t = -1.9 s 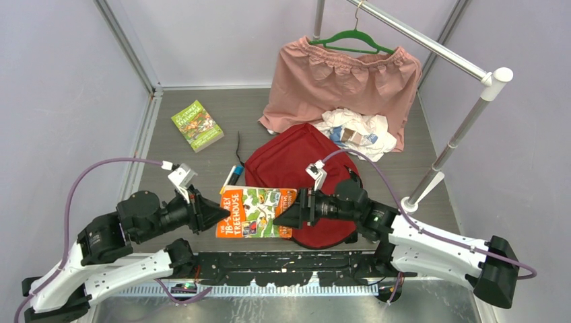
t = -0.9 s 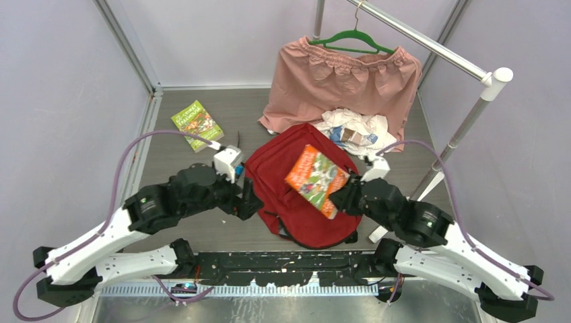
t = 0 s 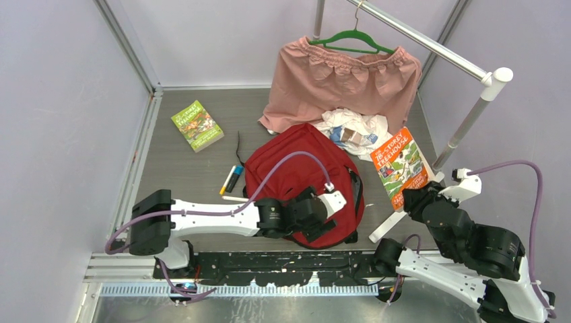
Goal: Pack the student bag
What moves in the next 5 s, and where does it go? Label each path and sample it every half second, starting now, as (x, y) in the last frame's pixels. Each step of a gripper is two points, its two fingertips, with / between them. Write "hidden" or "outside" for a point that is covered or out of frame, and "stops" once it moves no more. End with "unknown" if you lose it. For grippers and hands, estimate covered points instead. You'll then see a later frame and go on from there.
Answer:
orange book: (401, 169) (401, 169) (398, 169) (394, 171) (352, 183) (352, 183) (353, 183) (351, 182) stops
red backpack: (303, 186) (303, 186) (303, 186) (302, 180) (289, 166) (291, 174) (292, 179) stops
robot's left gripper: (307, 207)/(320, 228) (325, 228)/(337, 249) (327, 229)/(330, 234) (319, 208)/(319, 209) (299, 173)/(300, 173) (300, 207)/(301, 207) (302, 207)/(304, 209) (302, 204)/(303, 205) (298, 200)/(306, 208) (302, 204)/(303, 205) (300, 205)/(308, 211)
robot's right gripper: (404, 189)/(412, 192) (403, 189)/(411, 192) (401, 189)/(408, 191) (398, 191)/(405, 193) (361, 199)/(368, 200) stops

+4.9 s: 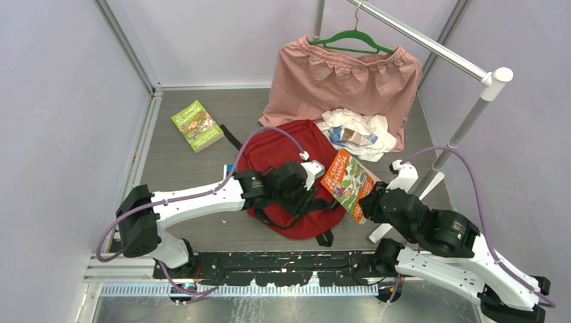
orange book: (349, 186) (349, 186) (349, 186) (349, 186) (348, 185) (347, 185) (344, 187) (337, 189) (334, 186) (336, 184) (338, 185)
red backpack: (291, 179) (291, 179) (291, 179) (291, 179) (290, 181) (290, 182) (289, 184) (286, 186) stops
robot's left gripper: (301, 205)/(307, 212) (296, 198)/(309, 209) (298, 199)/(312, 213) (308, 213)/(318, 228) (307, 213)/(307, 214) (298, 203)/(298, 203) (291, 195)/(291, 196) (287, 186)/(288, 187) (288, 181)/(289, 182) (290, 183)/(291, 183) (302, 193)/(303, 193)
robot's right gripper: (360, 200)/(367, 201) (360, 201)/(367, 201) (359, 201)/(366, 201) (359, 201)/(366, 201) (359, 201)/(366, 201) (358, 200)/(365, 200) (360, 199)/(367, 200) (350, 204)/(357, 204) stops

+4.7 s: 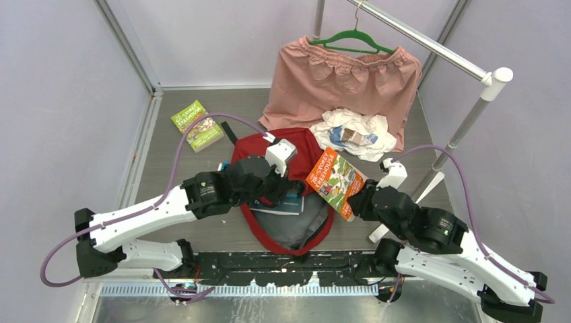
orange book: (337, 184) (340, 186) (342, 188) (344, 190) (324, 201) (303, 212) (288, 213) (283, 196) (280, 181) (283, 184) (285, 188)
robot's left gripper: (292, 184)/(292, 185) (310, 202)/(310, 202) (302, 190)/(303, 191) (288, 177)/(289, 177) (287, 139)/(288, 139) (290, 140)/(291, 140) (296, 166)/(296, 166) (299, 171)/(299, 171) (292, 169)/(293, 170) (290, 171)/(290, 171) (286, 175)/(287, 175)
robot's right gripper: (349, 198)/(356, 199) (354, 203)/(361, 204) (355, 203)/(361, 204) (356, 206)/(362, 206) (329, 241)/(333, 238) (311, 241)/(316, 240) (311, 213)/(316, 216) (298, 190)/(301, 195) (276, 186)/(291, 198) (297, 195)/(317, 204) (300, 203)/(321, 200)

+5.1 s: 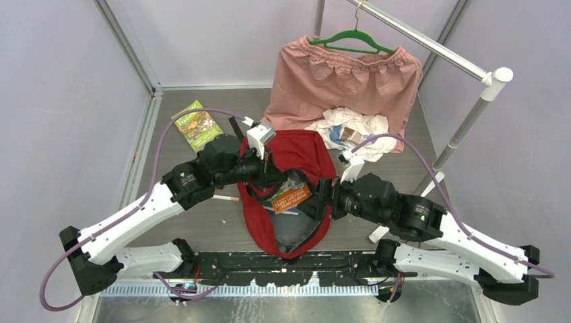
green book: (197, 126) (197, 126) (197, 126) (197, 126) (197, 126) (197, 126) (197, 126) (195, 137) (191, 154) (191, 159) (191, 160)
robot's left gripper: (287, 177)/(287, 177) (244, 164)/(261, 171) (213, 164)/(231, 159) (198, 167)/(214, 158) (193, 171)/(211, 159) (187, 154)/(205, 142) (209, 119)/(229, 114) (208, 130)/(220, 128) (206, 154)/(206, 154) (175, 185)/(198, 169) (190, 197)/(199, 173)
robot's right gripper: (298, 205)/(320, 198) (292, 213)/(312, 199) (282, 249)/(298, 225) (270, 240)/(277, 227) (273, 219)/(273, 218) (277, 205)/(278, 205) (271, 214)/(272, 214) (272, 213)/(272, 212) (278, 214)/(279, 214) (281, 216)/(282, 216) (287, 217)/(287, 216)

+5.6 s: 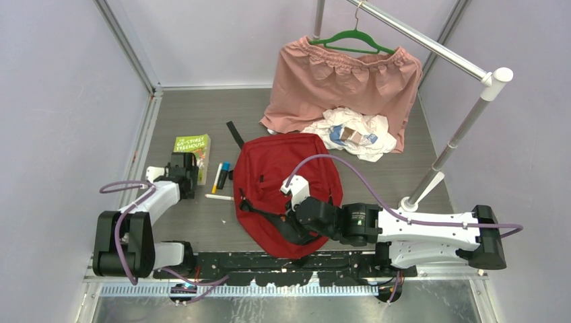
green book: (191, 160) (193, 161) (197, 166) (199, 170) (199, 170) (198, 170) (196, 172) (197, 171) (201, 165) (225, 158) (281, 159)
white and yellow pen: (217, 178) (217, 178) (216, 178) (215, 178) (215, 178) (215, 178) (215, 178) (215, 178) (215, 178) hidden (223, 167)
black marker with blue cap: (223, 176) (223, 176) (224, 176) (225, 176) (225, 176) (225, 176) (225, 176) (225, 176) (227, 171) (232, 161) (232, 161)
robot's left gripper: (190, 188)/(192, 173) (183, 175)/(183, 175) (170, 172)/(170, 171) (164, 205)/(182, 183) (166, 203)/(181, 180) (170, 200)/(181, 176) (176, 200)/(184, 178) (177, 197)/(185, 175) (170, 184)/(179, 162) (167, 164)/(179, 145) (197, 182)/(206, 165)
robot's right gripper: (287, 218)/(288, 218) (287, 218)/(288, 217) (288, 217)/(288, 216) (274, 220)/(292, 203) (230, 159)/(252, 148) (210, 153)/(229, 148) (211, 160)/(222, 157) (211, 158)/(212, 158) (196, 143)/(197, 143) (227, 132)/(228, 132) (297, 139)/(304, 140)

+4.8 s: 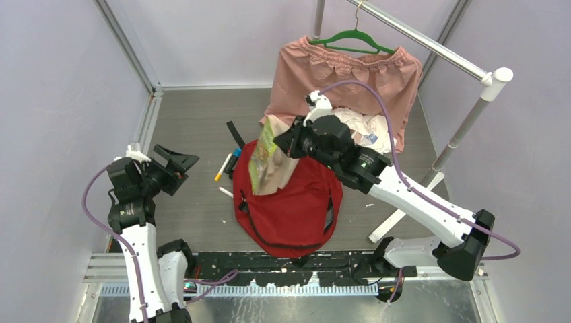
green book: (272, 156) (287, 161) (288, 162) (289, 162) (290, 163) (292, 164) (298, 162) (289, 170) (280, 178) (271, 169) (268, 155)
robot's left gripper: (187, 174)/(197, 157) (225, 191)/(238, 179) (242, 185)/(257, 174) (242, 183)/(258, 171) (243, 183)/(259, 171) (246, 185)/(262, 172) (245, 178)/(264, 169) (263, 175)/(275, 179) (275, 172)/(277, 172) (246, 144)/(248, 141) (247, 137)/(249, 134)
robot's right gripper: (277, 138)/(277, 138) (316, 158)/(338, 166) (307, 152)/(321, 167) (306, 151)/(312, 159) (312, 151)/(317, 155) (317, 153)/(320, 156) (319, 146)/(323, 149) (307, 165)/(309, 165) (291, 169)/(304, 170) (297, 174)/(307, 184) (282, 164)/(286, 178)

